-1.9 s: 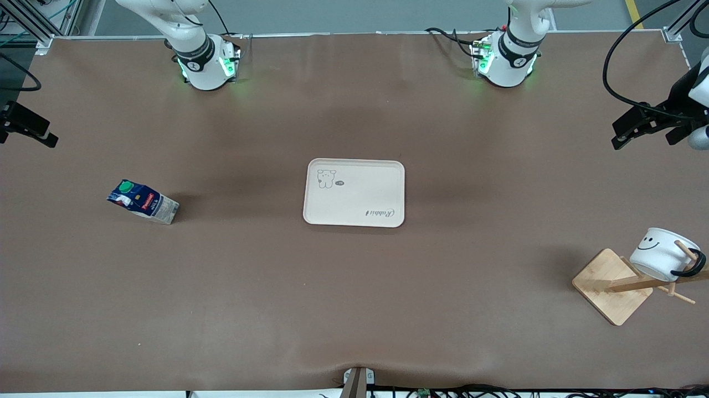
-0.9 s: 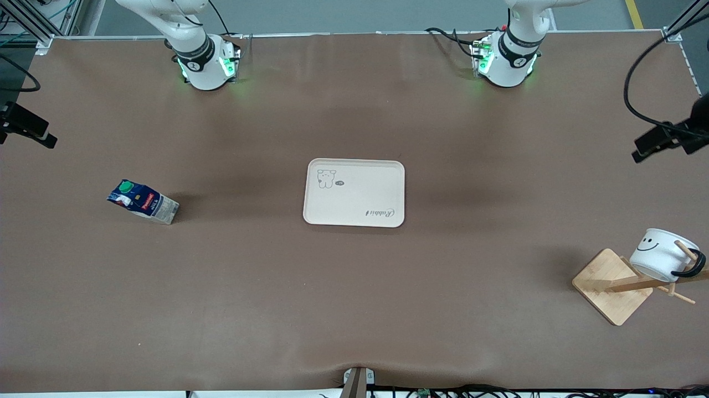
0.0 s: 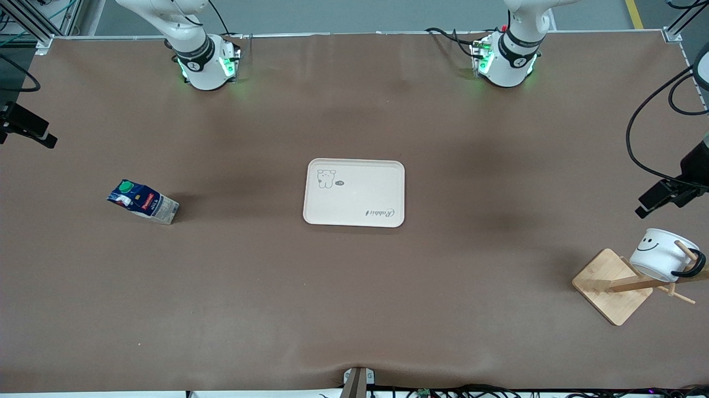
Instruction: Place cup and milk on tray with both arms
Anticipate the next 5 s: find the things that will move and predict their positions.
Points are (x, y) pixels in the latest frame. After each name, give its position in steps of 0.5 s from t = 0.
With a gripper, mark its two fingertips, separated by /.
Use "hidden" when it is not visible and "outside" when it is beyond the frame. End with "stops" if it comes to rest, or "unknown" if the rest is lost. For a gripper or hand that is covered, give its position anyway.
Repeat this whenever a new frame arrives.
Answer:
white smiley mug: (666, 254) (666, 254) (666, 254) (666, 254) (671, 249) (662, 238) (638, 229) (586, 223) (521, 217) (460, 211) (417, 204)
robot's left gripper: (641, 215)/(675, 205) (653, 233)/(683, 225) (645, 243)/(673, 237) (649, 246)/(666, 244) (655, 246)/(658, 245) (648, 241)/(651, 242) (630, 227)/(633, 227) (574, 221)/(576, 221) (508, 218)/(511, 217) (445, 211)/(447, 209) (400, 204)/(402, 202)
robot's right gripper: (6, 139)/(53, 144) outside/(47, 153) outside/(47, 153) (6, 144)/(52, 148) (5, 144)/(51, 148) outside/(47, 153) (7, 143)/(53, 148) (16, 138)/(61, 142) (33, 167)/(75, 171) (65, 186)/(103, 190) (79, 187)/(114, 192)

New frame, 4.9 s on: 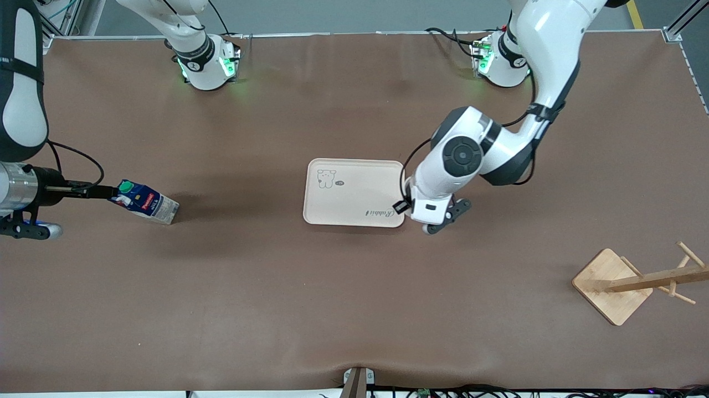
white smiley mug: (420, 205) (400, 200) (390, 195) stops
blue milk carton: (144, 201) (144, 201) (144, 201) (144, 201) (150, 186) (199, 168) (269, 172) (309, 179) (323, 184) (331, 182) (330, 182)
robot's left gripper: (404, 204)/(406, 203) (384, 202)/(386, 201) (376, 199)/(377, 197) (376, 200)/(379, 197) (372, 220)/(387, 202) (436, 240)/(460, 216) (520, 232)/(552, 213) (576, 213)/(616, 199) (608, 203)/(651, 191) (610, 178)/(655, 166) (606, 141)/(657, 132)
robot's right gripper: (79, 187)/(114, 192) (88, 180)/(118, 187) (103, 183)/(132, 191) (115, 193)/(141, 200) (124, 180)/(145, 186) (170, 165)/(193, 170) (253, 167)/(276, 171) (296, 174)/(318, 178) (307, 181)/(328, 185) (305, 179)/(336, 184) (297, 180)/(332, 184)

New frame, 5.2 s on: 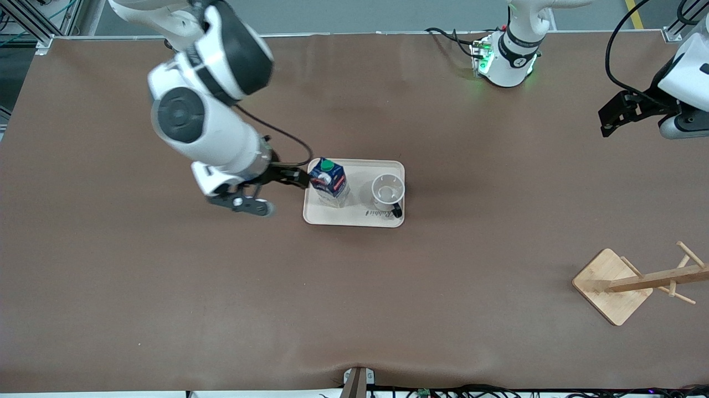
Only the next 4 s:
robot's left gripper: (606, 133)/(658, 129) (593, 118)/(642, 117) (582, 113)/(631, 113) (586, 111)/(635, 111) (586, 116)/(634, 115) (585, 116)/(633, 116) (585, 116)/(634, 116) (588, 115)/(638, 117) (596, 117)/(646, 117)
robot's right gripper: (269, 177)/(305, 184) (184, 163)/(224, 174) (97, 156)/(144, 159) (63, 132)/(105, 138) (33, 136)/(77, 140) stops

